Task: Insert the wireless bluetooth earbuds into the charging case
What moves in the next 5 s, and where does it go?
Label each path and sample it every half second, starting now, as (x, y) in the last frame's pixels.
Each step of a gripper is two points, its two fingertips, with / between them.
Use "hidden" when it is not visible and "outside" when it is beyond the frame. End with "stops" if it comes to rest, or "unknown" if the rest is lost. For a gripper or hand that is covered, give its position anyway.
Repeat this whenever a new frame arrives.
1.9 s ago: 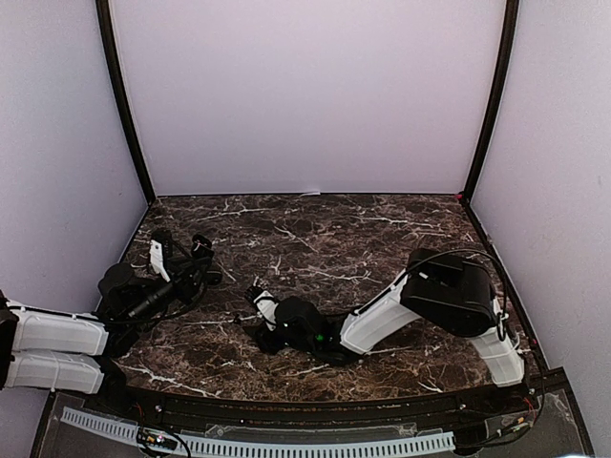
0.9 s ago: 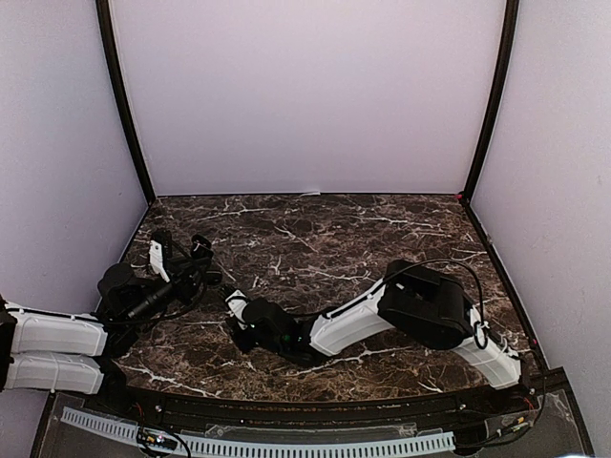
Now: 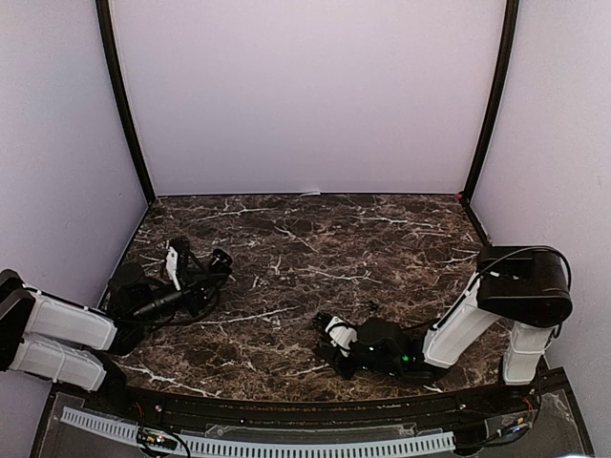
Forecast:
black charging case: (221, 261) (227, 266) (233, 270) (239, 274) (246, 282) (252, 290) (259, 299) (266, 307) (272, 315) (279, 323) (285, 330)
robot's left gripper: (220, 272)/(224, 276) (227, 277)/(230, 281) (234, 281)/(237, 286) (240, 283)/(243, 288) (250, 288)/(252, 293) (253, 292)/(255, 298) (254, 293)/(256, 298) (255, 294)/(256, 299) (260, 300)/(260, 306) (272, 324)/(270, 330) (277, 340)/(274, 347)
robot's right gripper: (314, 350)/(321, 339) (323, 355)/(331, 343) (319, 355)/(326, 344) (318, 351)/(322, 345) (321, 349)/(324, 344) (322, 345)/(325, 340) (323, 340)/(326, 335) (325, 340)/(328, 335) (327, 328)/(330, 323) (315, 333)/(317, 327) (305, 337)/(306, 331)

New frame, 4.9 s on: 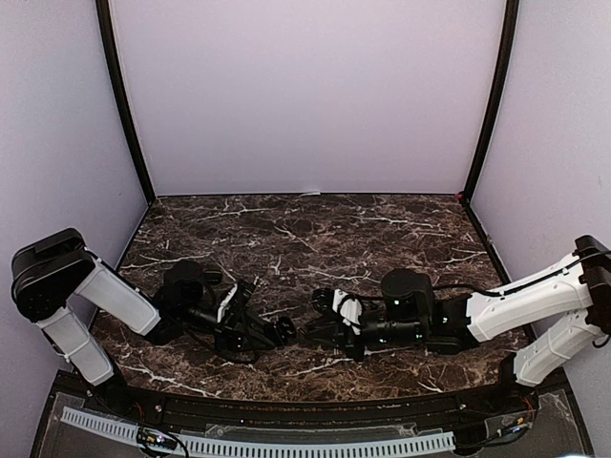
black charging case: (284, 330) (289, 328) (293, 326) (297, 324) (301, 322) (306, 320) (310, 318) (314, 316) (318, 314) (323, 312) (327, 310)
black earbud: (305, 331) (308, 329) (311, 327) (315, 326) (318, 324) (322, 322) (325, 320) (328, 319) (332, 317) (335, 315) (339, 313)
robot's left gripper: (277, 338)/(274, 345) (277, 335)/(275, 343) (274, 334)/(272, 342) (275, 336)/(272, 344) (284, 347)/(279, 354) (286, 345)/(281, 351) (288, 346)/(283, 352) (289, 336)/(286, 344) (299, 320)/(297, 329) (316, 313)/(315, 322) (323, 312)/(323, 320)
robot's right gripper: (306, 336)/(307, 330) (306, 340)/(307, 335) (307, 331)/(308, 329) (312, 334)/(313, 332) (312, 325)/(313, 317) (298, 342)/(299, 335) (296, 336)/(296, 328) (306, 339)/(307, 332) (328, 331)/(329, 326) (337, 316)/(338, 315) (344, 311)/(346, 311)

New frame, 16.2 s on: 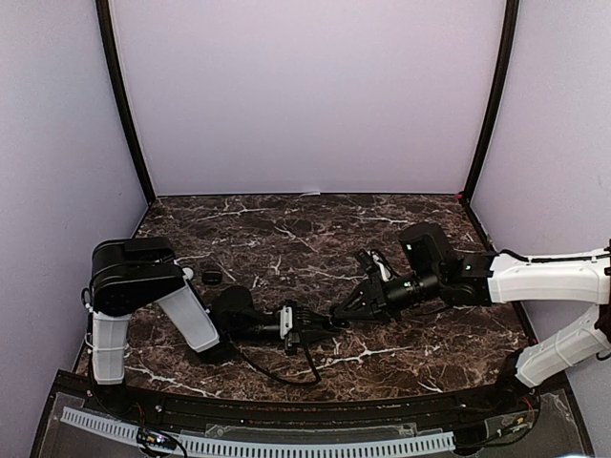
black charging case: (338, 319) (338, 319) (338, 319) (339, 320) (341, 323) (343, 325) (345, 327) (342, 328) (329, 327) (316, 330) (311, 332)
black earbud: (336, 316) (336, 316) (336, 316) (338, 319) (340, 322) (342, 326) (344, 330) (341, 331) (327, 330) (314, 332) (308, 334)
robot's left gripper: (337, 324)/(338, 333) (337, 324)/(338, 333) (337, 324)/(338, 333) (337, 324)/(338, 333) (337, 324)/(338, 333) (339, 326)/(340, 334) (343, 331)/(343, 340) (339, 334)/(338, 342) (326, 335)/(325, 343) (313, 338)/(310, 346) (307, 341)/(302, 348)
robot's right gripper: (337, 312)/(344, 316) (338, 312)/(343, 315) (338, 312)/(343, 315) (338, 312)/(344, 315) (339, 312)/(342, 313) (340, 311)/(344, 312) (350, 295)/(356, 295) (374, 301)/(380, 295) (373, 301)/(377, 289) (364, 305)/(367, 290) (349, 306)/(351, 291)

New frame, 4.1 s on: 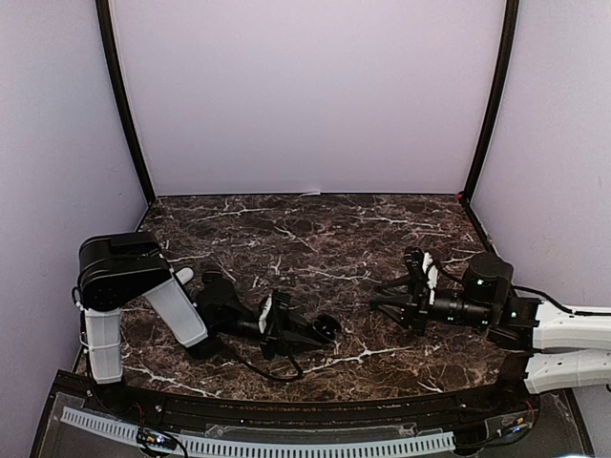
black charging case: (326, 327) (314, 330) (310, 332) (312, 336) (314, 337) (312, 338) (310, 336) (308, 332) (307, 333) (306, 337) (303, 340)
black earbud: (324, 330) (312, 333) (307, 335) (309, 338) (311, 339) (309, 340) (307, 338) (306, 334) (305, 335) hidden hidden
robot's left gripper: (323, 334)/(321, 343) (311, 339)/(308, 346) (307, 342)/(301, 349) (307, 346)/(301, 352) (309, 347)/(302, 352) (307, 349)/(301, 354) (305, 345)/(299, 351) (305, 341)/(299, 347) (305, 342)/(299, 348) stops
robot's right gripper: (371, 302)/(375, 289) (363, 305)/(366, 291) (347, 311)/(348, 295) (342, 333)/(341, 316) (337, 340)/(335, 323) (328, 351)/(323, 331) (326, 344)/(322, 323) (323, 340)/(318, 320) (317, 342)/(311, 322) (310, 343)/(304, 325) (307, 340)/(302, 326)

